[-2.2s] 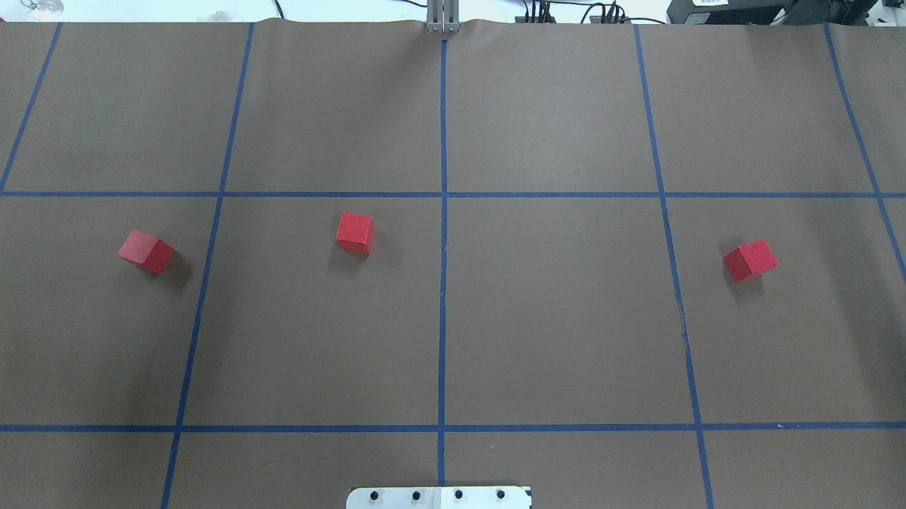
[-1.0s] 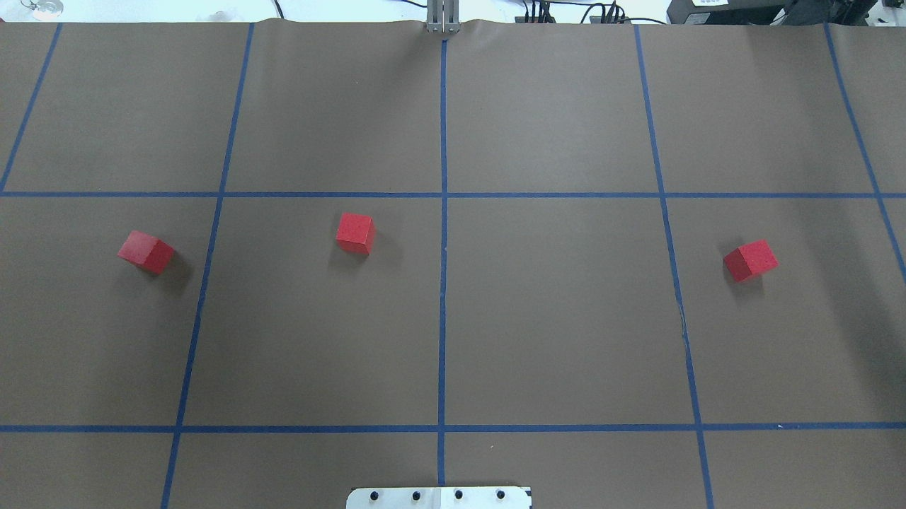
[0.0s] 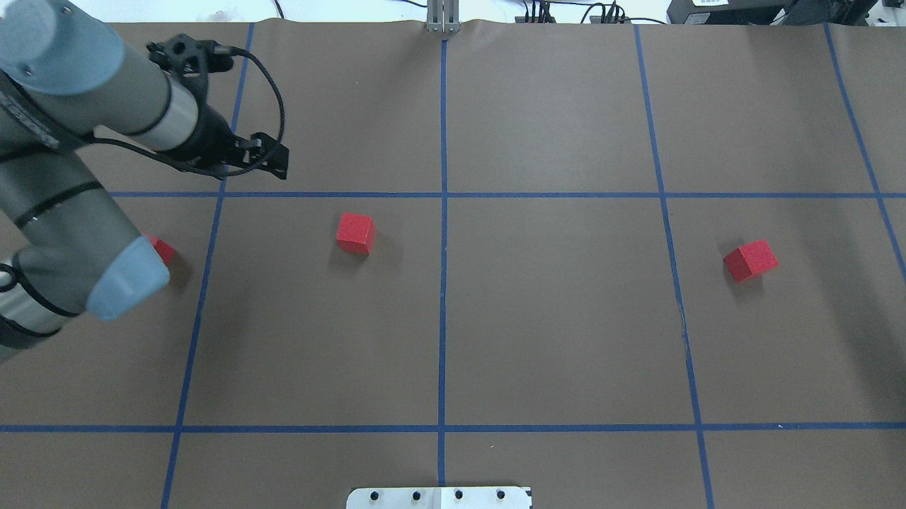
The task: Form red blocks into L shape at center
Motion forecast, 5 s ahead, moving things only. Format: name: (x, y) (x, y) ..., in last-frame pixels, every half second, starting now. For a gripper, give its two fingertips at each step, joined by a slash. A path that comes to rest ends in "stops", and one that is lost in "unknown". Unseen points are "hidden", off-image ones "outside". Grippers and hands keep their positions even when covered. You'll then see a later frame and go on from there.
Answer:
red cube: (354, 233) (354, 233) (354, 233) (361, 232) (367, 231) (391, 220) (418, 208) (436, 203) (438, 209) (439, 213) (440, 217)
robot's left gripper: (256, 186)/(311, 188) (324, 211)/(375, 214) (330, 219)/(379, 222) (337, 234)/(384, 238) (354, 233)/(382, 235) (391, 213)/(421, 214) (420, 202)/(450, 202) (421, 205)/(450, 205) (423, 210)/(452, 210) (426, 214)/(455, 214) (426, 219)/(455, 218)

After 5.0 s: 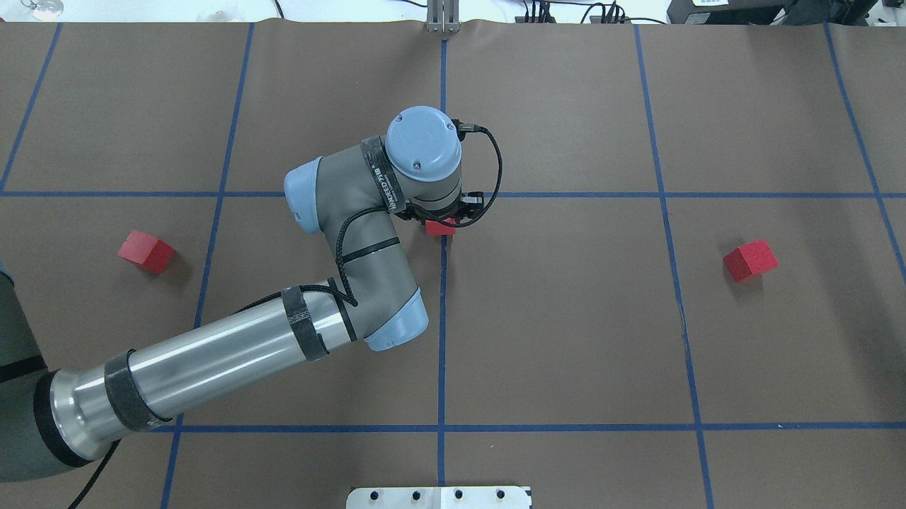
red cube: (749, 260) (749, 260) (749, 260) (749, 260) (749, 260) (749, 260) (749, 260) (749, 260) (703, 248) (601, 241) (487, 262)
robot's left gripper: (426, 218)/(455, 218) (422, 218)/(467, 218) (409, 185)/(461, 183) (303, 154)/(357, 153) (221, 141)/(276, 143) (217, 141)/(272, 142) (216, 141)/(271, 142) (212, 143)/(267, 145) (175, 138)/(230, 141) (77, 120)/(132, 129) (13, 108)/(66, 117)
robot's right gripper: outside outside outside (857, 176)/outside (767, 219)/(813, 203) (743, 253)/(785, 235) (740, 271)/(781, 253) (742, 273)/(772, 260) (719, 245)/(744, 235) (578, 252)/(608, 246) (439, 272)/(472, 270)

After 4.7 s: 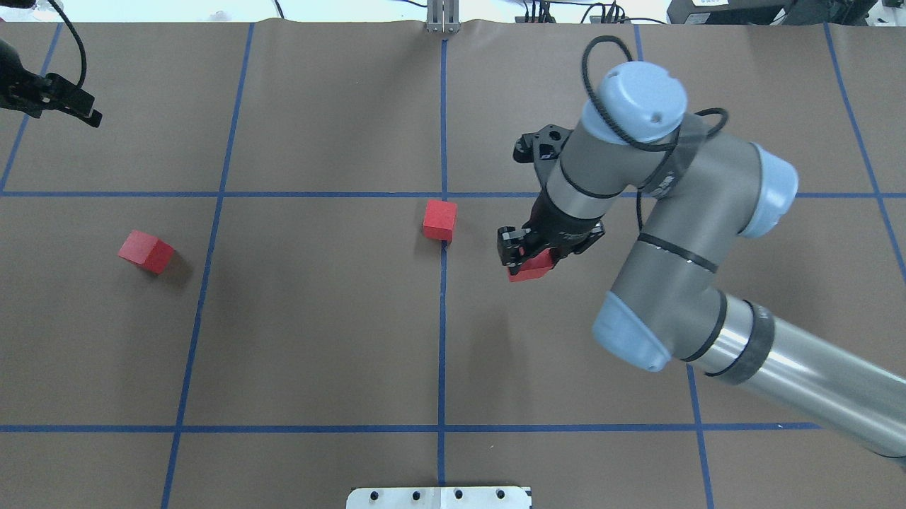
red cube: (529, 262) (462, 262) (421, 261) (430, 257) (436, 251) (442, 245) stops
robot's left gripper: (42, 112)/(97, 121) (6, 109)/(59, 117) (4, 112)/(57, 119) (4, 113)/(57, 120) (3, 114)/(56, 121) (3, 114)/(56, 121) (3, 115)/(56, 122) (3, 114)/(57, 121) (10, 115)/(64, 117) (61, 157)/(112, 153) (114, 201)/(163, 208)
robot's right gripper: (517, 267)/(549, 262) (413, 269)/(445, 269) (411, 266)/(441, 268) (422, 261)/(452, 262) (428, 252)/(458, 252) (431, 250)/(461, 250) (431, 248)/(461, 248) (421, 245)/(469, 245) (425, 225)/(478, 226) (468, 197)/(521, 199) (502, 192)/(556, 192)

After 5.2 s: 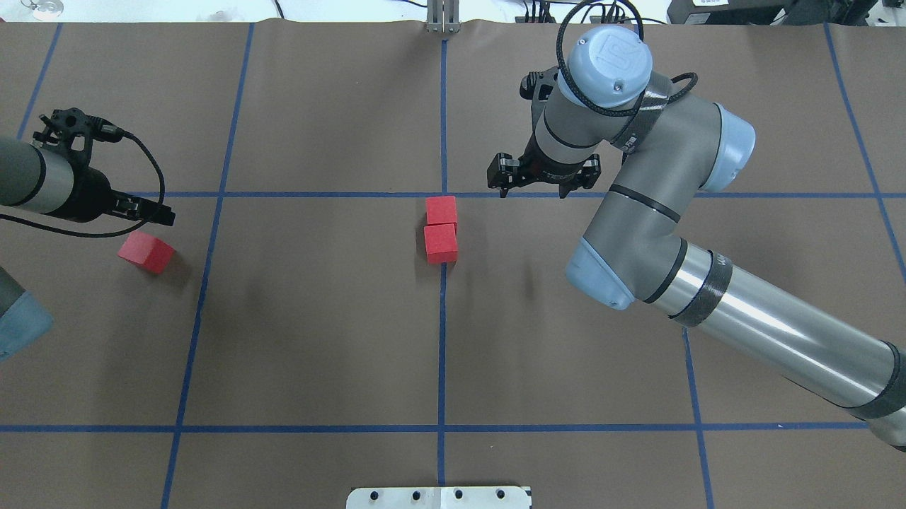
red cube: (146, 252) (146, 252) (146, 252) (147, 252) (155, 247) (189, 202) (243, 177) (306, 172) (342, 179) (375, 195) (389, 202)
robot's left gripper: (122, 208)/(171, 219) (116, 218)/(164, 232) (119, 229)/(167, 243) (126, 240)/(172, 254) (138, 243)/(165, 251) (169, 195)/(201, 195) (226, 183)/(256, 169) (305, 183)/(323, 159) (357, 198)/(365, 173) (373, 211)/(376, 186) (390, 219)/(392, 193)
robot's right gripper: (506, 192)/(560, 192) (510, 193)/(564, 194) (513, 195)/(567, 195) (513, 195)/(567, 195) (512, 195)/(566, 195) (514, 190)/(568, 190) (527, 187)/(582, 188) (574, 185)/(628, 177) (624, 186)/(675, 174) stops

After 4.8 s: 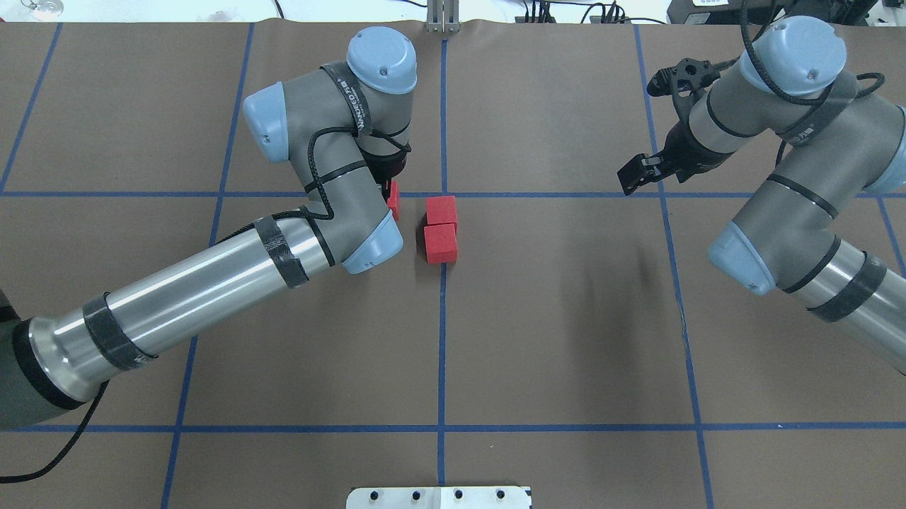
red cube: (382, 199) (401, 208) (408, 214) stops
robot's left gripper: (385, 217)/(387, 191) (397, 221)/(399, 195) (405, 226)/(406, 200) (406, 229)/(408, 204) (405, 231)/(407, 202) (400, 232)/(404, 189) (357, 218)/(368, 174) (247, 209)/(287, 173) (122, 163)/(184, 148) outside/(33, 129) outside
robot's right gripper: (628, 188)/(678, 176) (628, 188)/(677, 176) (627, 187)/(677, 175) (626, 186)/(676, 174) (627, 183)/(677, 171) (628, 180)/(679, 169) (628, 177)/(678, 166) (668, 161)/(720, 152) (769, 149)/(825, 143) (886, 163)/outside outside

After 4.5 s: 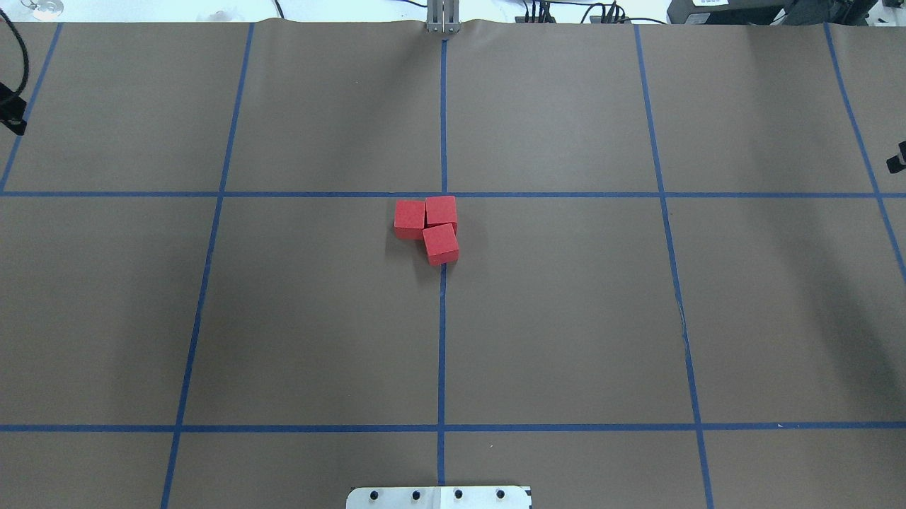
robot's left gripper: outside/(19, 130) outside outside outside outside stops
robot's right gripper: (895, 166)/outside outside outside outside outside outside outside outside stops

